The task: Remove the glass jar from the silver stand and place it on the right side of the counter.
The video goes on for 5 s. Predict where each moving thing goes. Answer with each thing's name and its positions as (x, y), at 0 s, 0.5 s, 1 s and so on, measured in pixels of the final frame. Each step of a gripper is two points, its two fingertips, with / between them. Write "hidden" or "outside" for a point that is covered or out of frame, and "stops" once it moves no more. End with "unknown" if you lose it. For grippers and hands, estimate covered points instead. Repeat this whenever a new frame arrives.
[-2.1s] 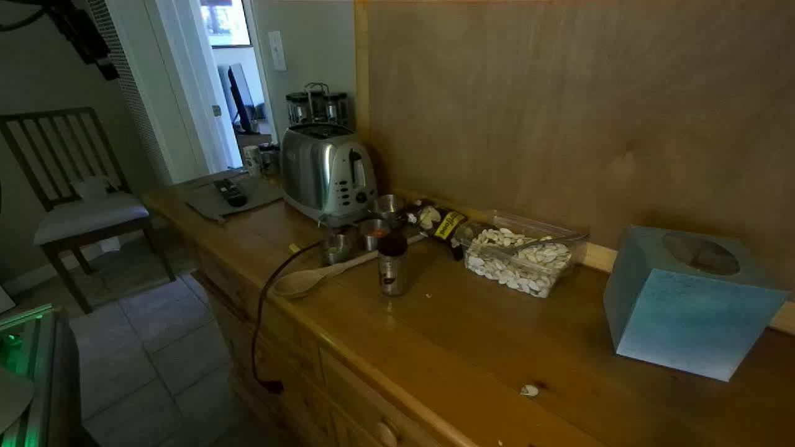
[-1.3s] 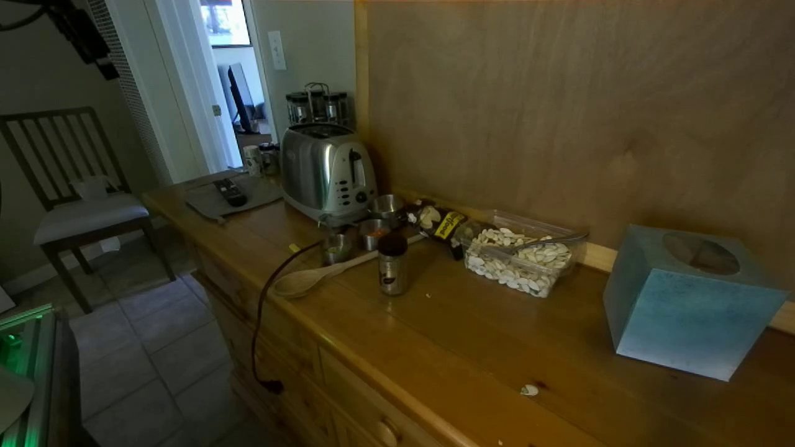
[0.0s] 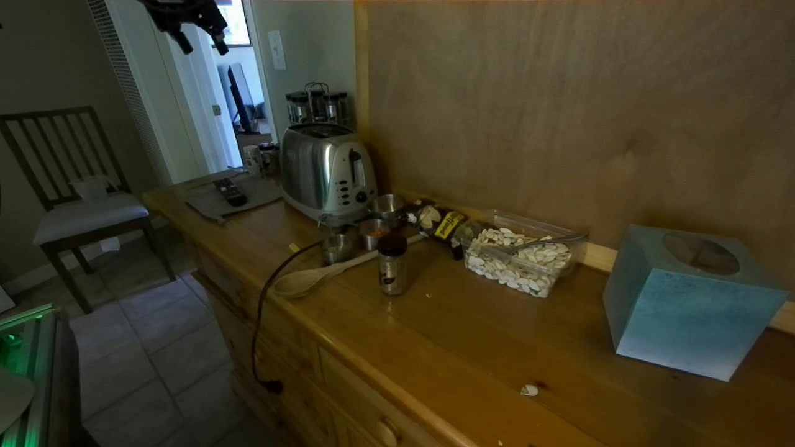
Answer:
gripper: (225, 53)/(193, 52) (264, 66)/(229, 68) (287, 78)/(253, 82) (288, 79)/(254, 83) (286, 81)/(253, 85) (289, 86)/(255, 91) (297, 88)/(264, 93) (305, 93)/(272, 96) (311, 98)/(278, 99) (316, 103)/(283, 103) (317, 106)/(284, 104)

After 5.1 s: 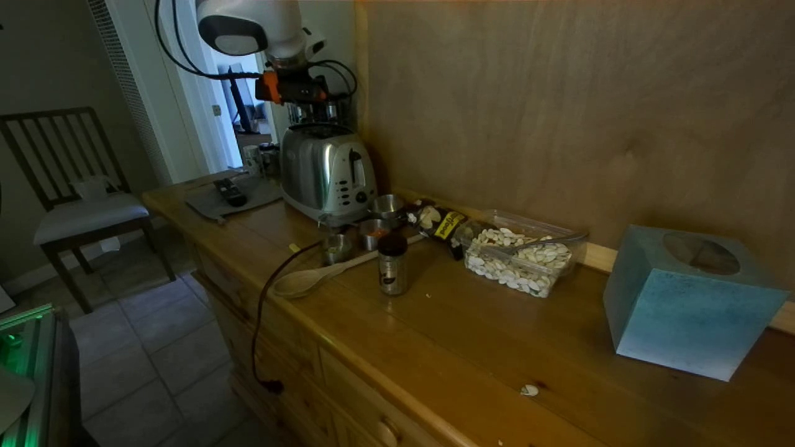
glass spice jar: (317, 109) (317, 109) (316, 107) (306, 89) (295, 68) (299, 66) (302, 63) (313, 68) (331, 81) (350, 98) (382, 128)
gripper: (317, 106)/(284, 104) (312, 106)/(289, 105) (311, 106)/(294, 105) (307, 87)/(290, 86) (303, 57)/(285, 57) (297, 49)/(278, 50) (306, 44)/(288, 45) (338, 57)/(322, 57) (357, 74)/(343, 73) (358, 78)/(343, 76) (398, 117)/(384, 109)

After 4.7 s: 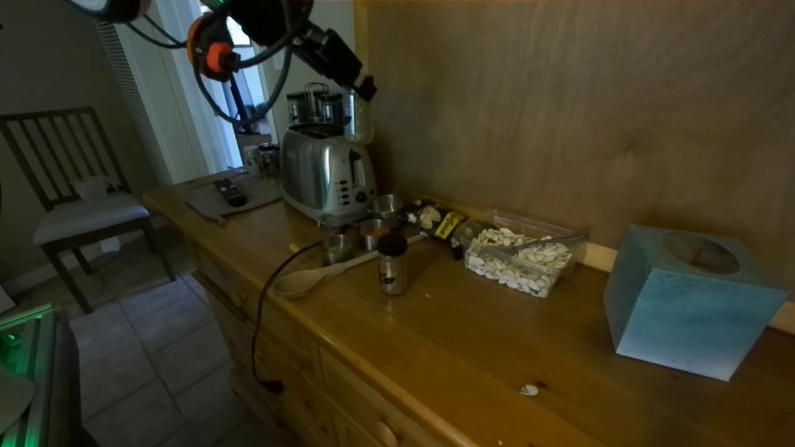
glass spice jar: (360, 110) (401, 143) (439, 175) (452, 234) (458, 280) (474, 293) (481, 305) stops
gripper: (371, 95)/(356, 91) (418, 130)/(404, 121) (453, 162)/(440, 151) (466, 227)/(455, 210) (470, 281)/(462, 259) (487, 293)/(479, 269) (495, 308)/(487, 283) (497, 311)/(483, 267) (478, 324)/(472, 271) (405, 379)/(403, 319) (411, 323)/(397, 279)

